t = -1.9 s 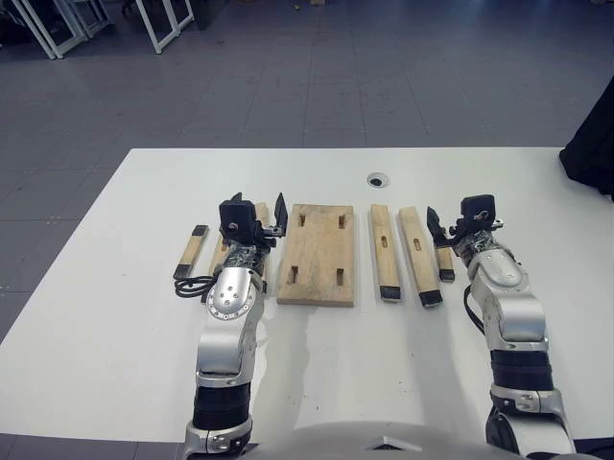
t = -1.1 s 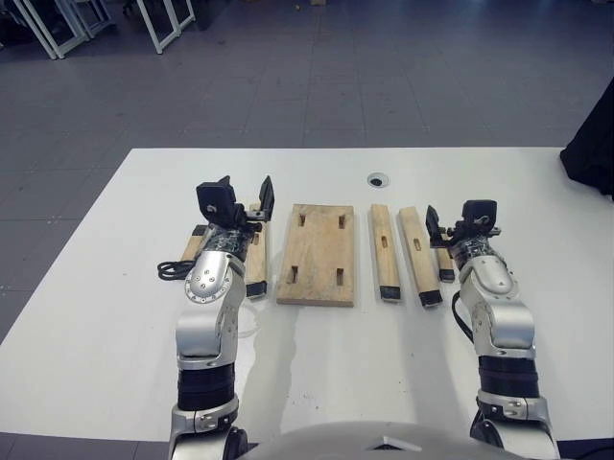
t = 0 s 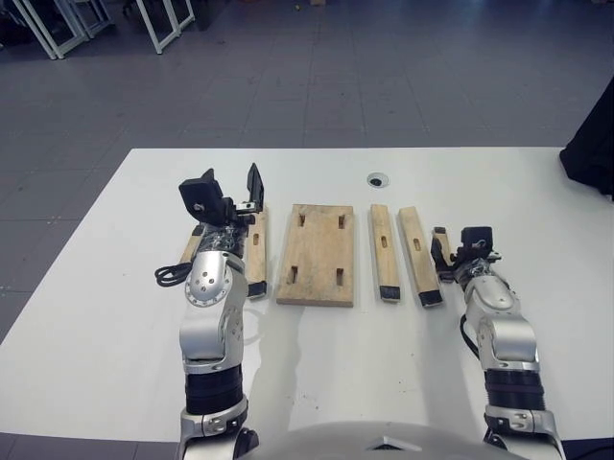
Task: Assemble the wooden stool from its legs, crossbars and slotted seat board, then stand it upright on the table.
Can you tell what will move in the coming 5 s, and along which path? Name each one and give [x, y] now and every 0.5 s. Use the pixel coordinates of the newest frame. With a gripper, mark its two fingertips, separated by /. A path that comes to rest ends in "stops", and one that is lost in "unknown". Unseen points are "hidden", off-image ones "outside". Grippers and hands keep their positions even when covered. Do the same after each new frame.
short wooden crossbar with black ends: [443, 254] [443, 255] [463, 248] [338, 136] [320, 177] [314, 206] [281, 209] [185, 203] [202, 210] [215, 219] [208, 224]
left gripper: [212, 168]/[254, 162] [212, 183]/[252, 173] [200, 188]/[236, 175] [291, 150]/[300, 146] [292, 165]/[306, 161] [296, 178]/[311, 176] [260, 181]/[274, 182] [158, 171]/[174, 175] [182, 179]/[198, 185] [200, 192]/[213, 197] [191, 196]/[205, 201]
right gripper: [433, 237]/[474, 233] [435, 263]/[464, 261] [458, 256]/[476, 255] [344, 167]/[363, 154] [329, 203]/[345, 187] [323, 229]/[336, 211] [327, 237]/[343, 217] [329, 243]/[351, 219] [353, 216]/[386, 202] [364, 200]/[396, 189] [363, 201]/[395, 189]

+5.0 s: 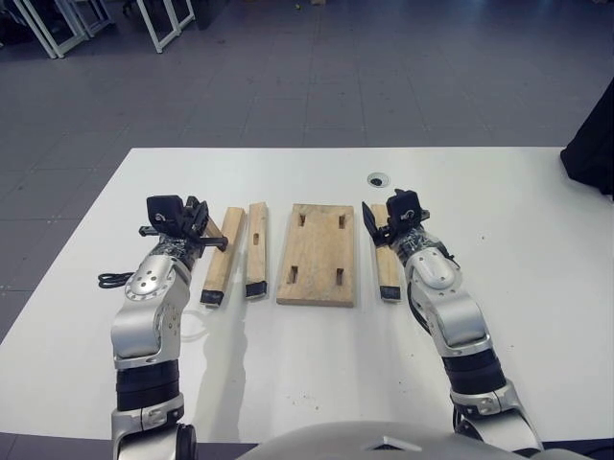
left gripper: [191, 196]/[205, 201] [197, 200]/[211, 205] [202, 201]/[216, 207] [204, 209]/[228, 214] [191, 177]/[214, 179] [176, 146]/[196, 146] [182, 156]/[199, 153] [153, 72]/[177, 71] [201, 233]/[228, 238] [204, 250]/[231, 253] [205, 260]/[231, 264]
right gripper: [363, 201]/[395, 189] [362, 202]/[396, 190] [361, 204]/[395, 192] [362, 200]/[395, 188] [362, 191]/[396, 177] [360, 190]/[394, 176] [366, 187]/[399, 176] [367, 192]/[401, 181] [376, 208]/[410, 198] [367, 215]/[400, 206] [366, 217]/[398, 207]

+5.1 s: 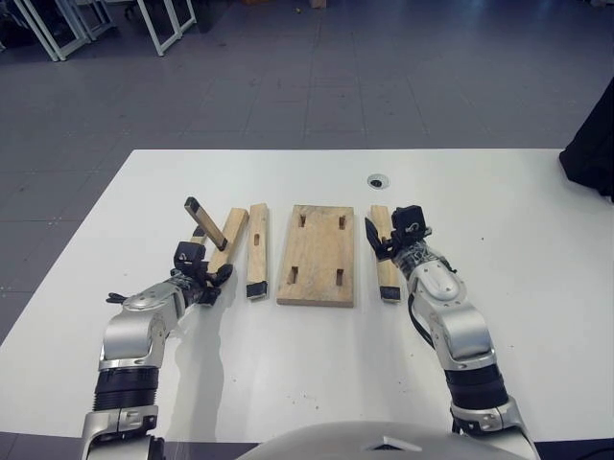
short wooden crossbar with black ends: [206, 223] [200, 220] [234, 210] [262, 204] [275, 197] [324, 140] [335, 132] [340, 113] [330, 153] [307, 193] [313, 208]
slotted wooden leg: [222, 256] [222, 248] [283, 237] [333, 229] [344, 227] [390, 169] [392, 146] [406, 130] [384, 160] [350, 196] [357, 208]
slotted wooden seat board: [319, 254] [319, 254] [319, 254] [319, 254] [319, 254] [319, 254] [319, 254] [318, 257] [317, 288] [317, 295] [318, 296]
left gripper: [205, 262]/[231, 265] [206, 259]/[230, 260] [259, 260]/[279, 270] [301, 262]/[318, 280] [300, 262]/[317, 280] [292, 237]/[307, 250] [302, 277]/[318, 299] [294, 283]/[306, 310] [294, 322]/[298, 354] [294, 330]/[295, 364] [292, 326]/[295, 359]
right gripper: [366, 217]/[398, 207] [369, 211]/[403, 201] [355, 207]/[379, 201] [343, 207]/[355, 202] [346, 207]/[344, 199] [384, 158]/[390, 149] [374, 149]/[399, 136] [388, 134]/[416, 123] [368, 168]/[391, 151] [338, 204]/[354, 184] [347, 216]/[360, 196]

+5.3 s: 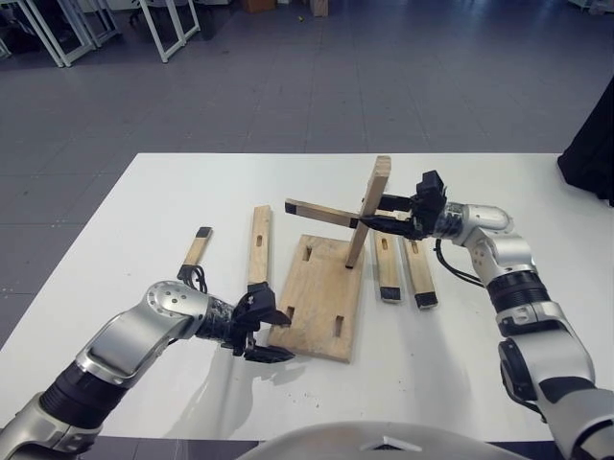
short wooden crossbar with black ends: [322, 214] [325, 210] [326, 207] [323, 205] [325, 203] stops
slotted wooden leg: [368, 212] [371, 207] [372, 204] [368, 202] [371, 197] stops
slotted wooden seat board: [319, 297] [322, 294] [324, 292] [323, 293] [327, 290] stops
slotted wooden leg: [416, 258] [416, 258] [416, 258] [416, 258] [416, 258] [416, 258] [404, 199] [388, 126] [345, 149] [295, 254] [276, 246]
left gripper: [291, 322]/[296, 356] [295, 320]/[300, 354] [298, 319]/[303, 354] [299, 321]/[304, 354] [304, 319]/[309, 353] [304, 319]/[314, 359] [304, 298]/[314, 335] [305, 271]/[313, 304] [292, 248]/[304, 272] [283, 233]/[293, 247] [279, 212]/[275, 225]
right gripper: [359, 219]/[369, 199] [373, 234]/[381, 214] [417, 139]/[430, 118] [345, 153]/[367, 124] [358, 122]/[384, 97] [406, 230]/[441, 221] [410, 227]/[440, 222] [402, 188]/[425, 183] [376, 219]/[390, 206] [344, 304]/[352, 281] [346, 318]/[351, 294]

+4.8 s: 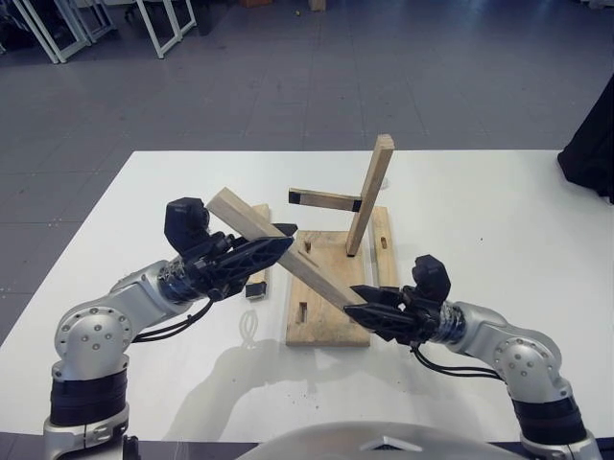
short wooden crossbar with black ends: [325, 200] [325, 200] [325, 200] [325, 200] [330, 207] [341, 218] [338, 218] [334, 219] [325, 222] [319, 225] [318, 225]
slotted wooden leg: [370, 195] [370, 195] [371, 195] [371, 195] [376, 201] [388, 208] [385, 208] [380, 208] [370, 208] [362, 209] [361, 209]
slotted wooden seat board: [328, 288] [328, 288] [329, 288] [329, 288] [336, 297] [351, 309] [351, 309] [350, 310] [349, 313] stops
slotted wooden leg: [295, 261] [249, 223] [251, 220] [252, 217] [264, 219] [274, 229] [280, 230] [281, 230] [273, 232] stops
left gripper: [297, 227]/[294, 240] [251, 190]/[247, 203] [254, 193]/[259, 208] [257, 196]/[271, 214] [270, 199]/[283, 216] [282, 210]/[290, 230] [290, 212]/[296, 234] [293, 214]/[297, 237] [283, 215]/[289, 235] [277, 214]/[284, 231] [281, 213]/[289, 230]
right gripper: [342, 309]/[349, 287] [350, 333]/[353, 303] [353, 346]/[351, 310] [355, 359]/[349, 316] [374, 373]/[359, 329] [405, 385]/[382, 340] [404, 384]/[381, 340] [404, 382]/[380, 338] [405, 378]/[381, 335] [405, 376]/[382, 333] [400, 371]/[380, 329]

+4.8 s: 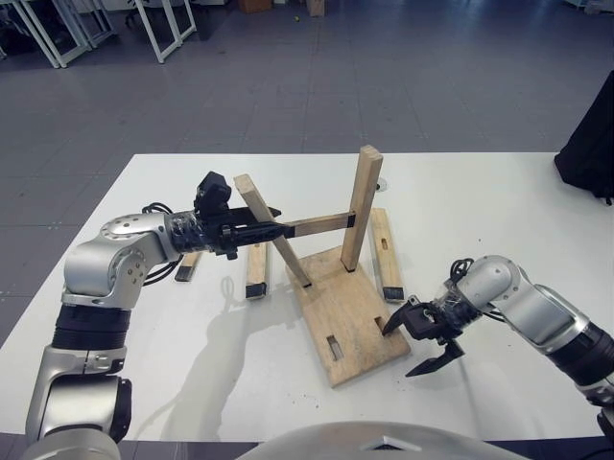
short wooden crossbar with black ends: [319, 225] [317, 226] [325, 231] [332, 238] [333, 240] [333, 240] [333, 240] [332, 240] [334, 241] [341, 241] [344, 240]
slotted wooden leg: [362, 209] [360, 209] [367, 214] [374, 218] [376, 218] [376, 218] [376, 218] [374, 220] [376, 222] [382, 225] [384, 226]
slotted wooden seat board: [346, 315] [347, 316] [355, 325] [361, 331] stops
slotted wooden leg: [272, 231] [271, 232] [278, 239] [284, 243] [285, 243] [285, 242] [285, 242] [285, 242] [286, 242] [293, 242] [296, 240]
left gripper: [282, 213]/[290, 229] [280, 214]/[288, 230] [287, 220]/[295, 237] [293, 224]/[300, 240] [295, 224]/[301, 239] [296, 223]/[302, 239] [296, 223]/[302, 240] [296, 223]/[301, 240] [298, 224]/[303, 240] [305, 224]/[310, 241] [303, 235]/[311, 254]
right gripper: [405, 376]/[382, 333] [393, 365]/[377, 323] [352, 278]/[356, 228] [316, 225]/[326, 176] [314, 231]/[321, 185] [332, 191]/[360, 145] [343, 169]/[384, 133] [340, 175]/[380, 145] [340, 174]/[379, 141] [325, 152]/[368, 107] [314, 140]/[359, 87]

